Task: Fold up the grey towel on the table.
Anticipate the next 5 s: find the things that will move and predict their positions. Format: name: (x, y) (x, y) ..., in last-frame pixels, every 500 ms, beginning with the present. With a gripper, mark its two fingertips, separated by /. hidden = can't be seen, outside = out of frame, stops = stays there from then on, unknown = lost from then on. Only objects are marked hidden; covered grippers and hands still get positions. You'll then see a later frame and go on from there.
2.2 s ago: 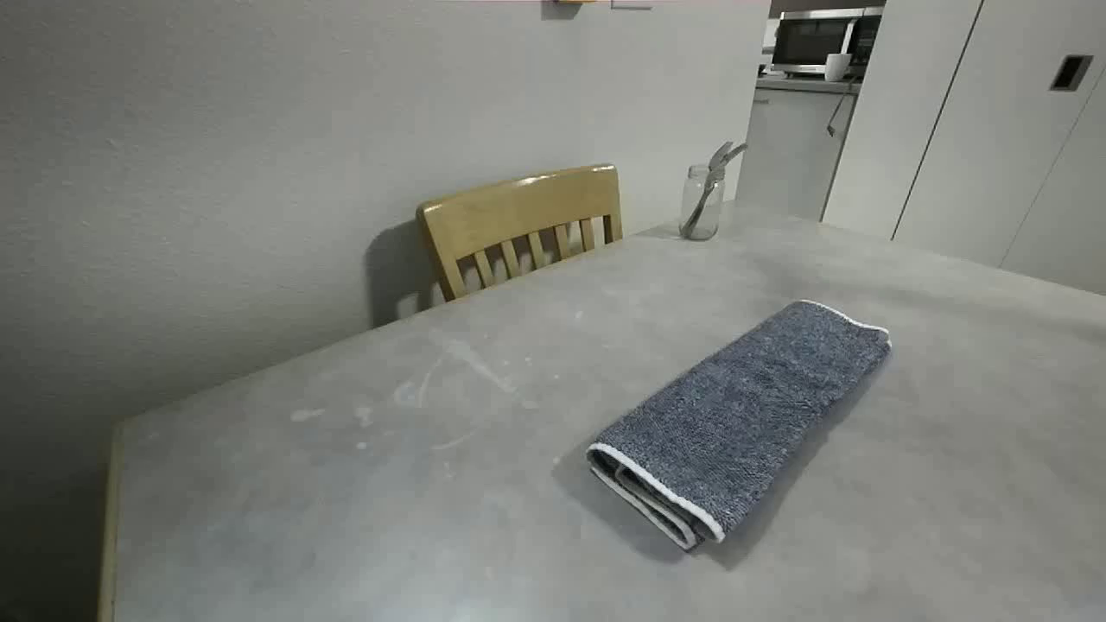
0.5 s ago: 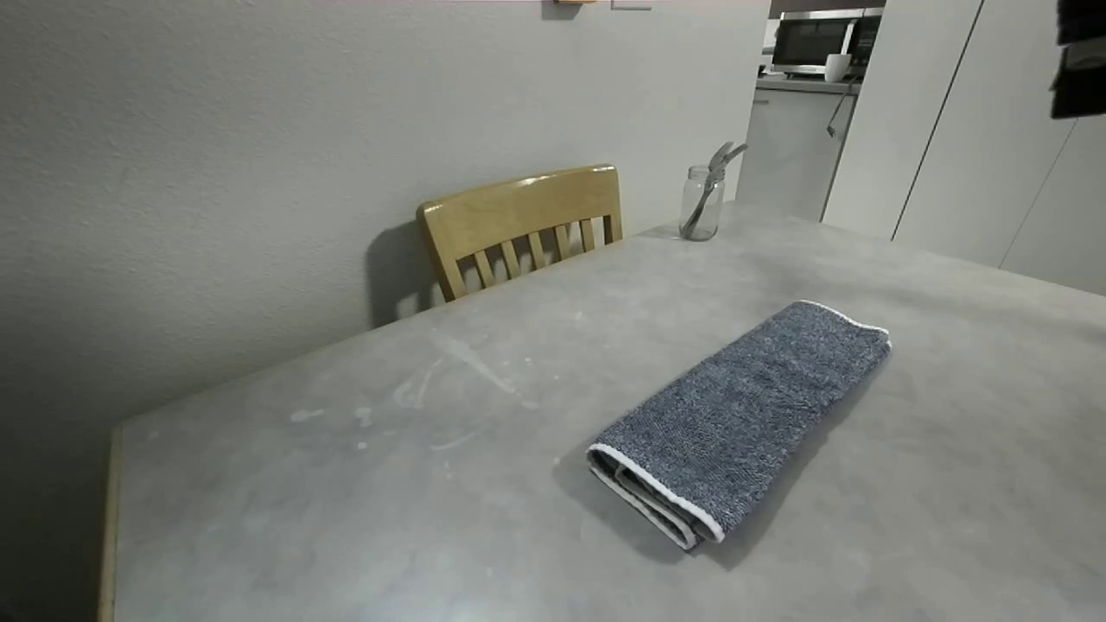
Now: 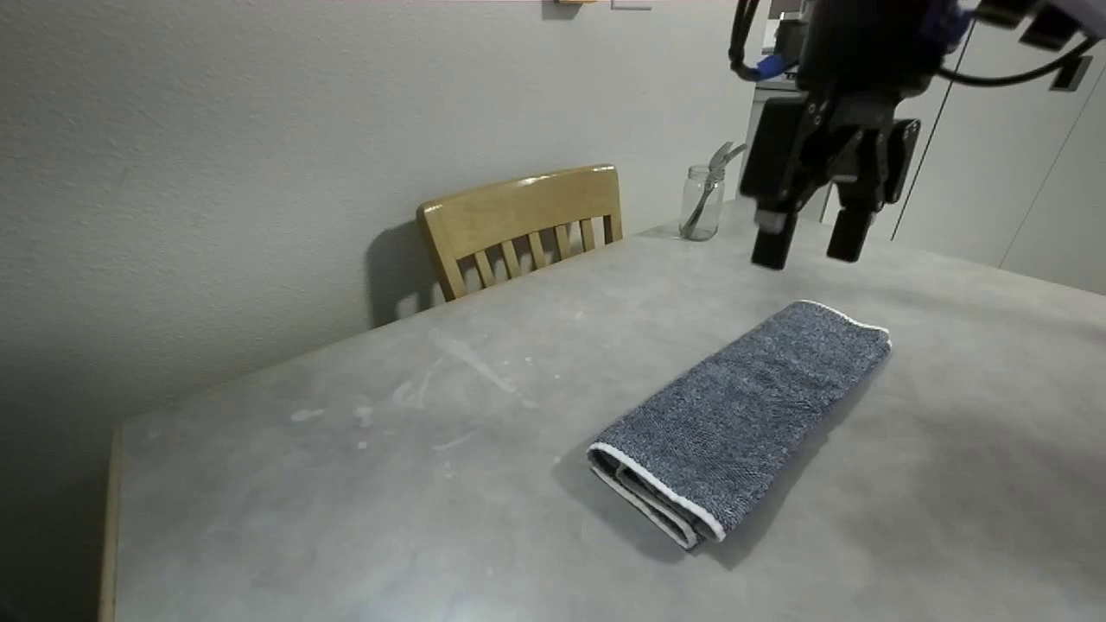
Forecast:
gripper: (833, 259)/(768, 267) (811, 275)/(741, 286) (758, 314)/(682, 356) (713, 366)/(651, 422) (710, 392)/(646, 449) (684, 426)/(622, 488) (663, 419)/(594, 477) (663, 436)/(584, 483) (664, 431)/(584, 468) (663, 428)/(584, 458) (643, 440)/(598, 457)

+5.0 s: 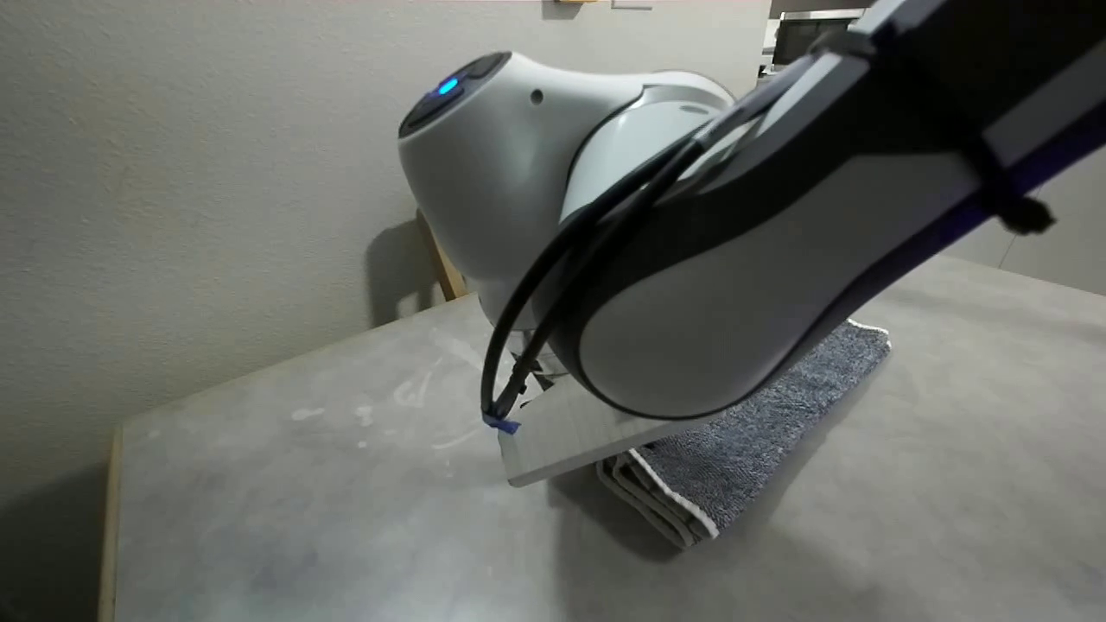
grey towel with white trim: (743, 418) (740, 420) (746, 409) (754, 395) (758, 385) (757, 385) (758, 385) (754, 384) (740, 367) (760, 352) (789, 344)
gripper: (643, 440)/(598, 457) (626, 451)/(617, 455) (637, 418)/(630, 423) (654, 377)/(649, 382) (668, 357)/(667, 363) (687, 354)/(689, 359) (688, 353)/(690, 358) (682, 367)/(683, 372) (668, 323)/(669, 328) (692, 285)/(696, 288) (786, 264)/(795, 263)

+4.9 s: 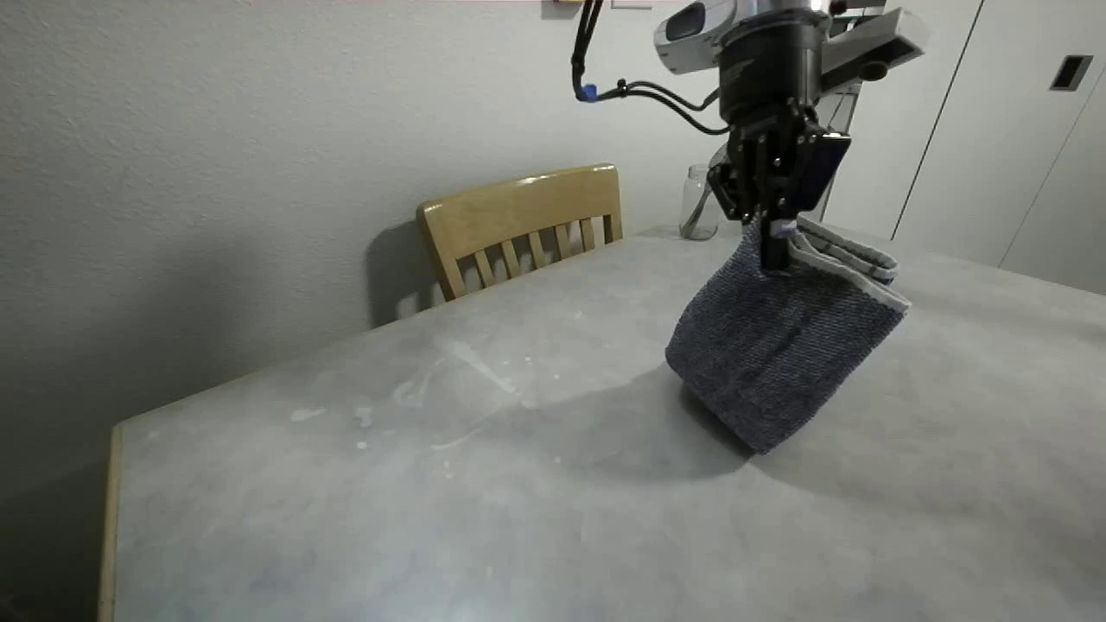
grey towel with white trim: (779, 342) (807, 355) (799, 377) (796, 369) (795, 357) (792, 354) (790, 350) (788, 346) (788, 342) stops
gripper: (763, 268)/(771, 268) (801, 278)/(810, 277) (803, 311)/(810, 310) (794, 296)/(801, 295) (787, 280)/(794, 280) (781, 277)/(788, 276) (775, 290)/(782, 289) (785, 290)/(793, 289) (785, 294)/(793, 293) (779, 286)/(786, 285) (778, 284)/(785, 283)

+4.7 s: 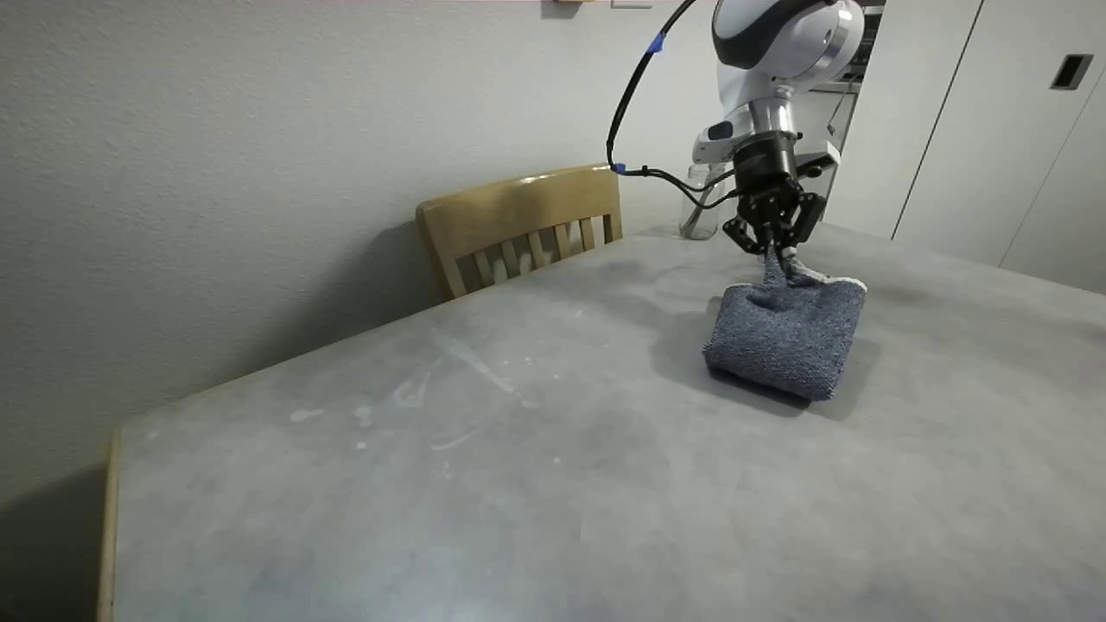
gripper: (778, 284)/(785, 283) (774, 285)/(784, 283) (745, 269)/(787, 262) (711, 236)/(758, 229) (685, 255)/(694, 258) (690, 266)/(691, 266) (694, 265)/(695, 266) (694, 265)/(694, 267) (689, 247)/(688, 263) (729, 223)/(715, 259) (773, 242)/(765, 261)

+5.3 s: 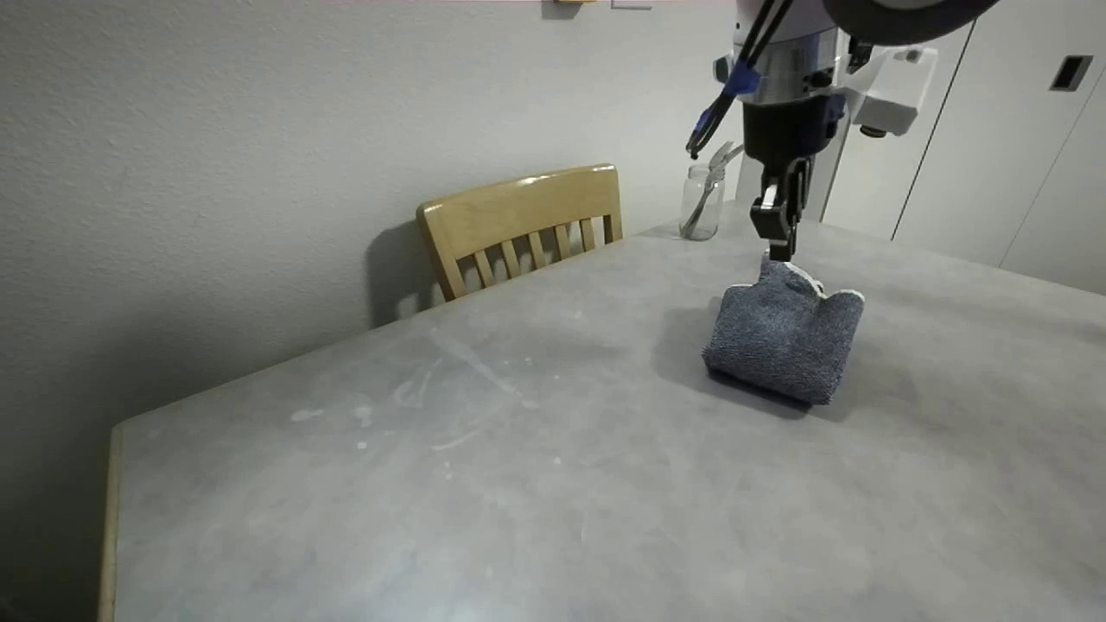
gripper: (783, 252)/(780, 259) (769, 283)/(769, 283) (764, 275)/(764, 275) (747, 290)/(747, 290) (739, 294)/(738, 295) (733, 305)/(733, 305) (726, 295)/(725, 296) (716, 244)/(716, 244) (724, 211)/(723, 211) (729, 204)/(729, 205) (733, 191)/(725, 206)

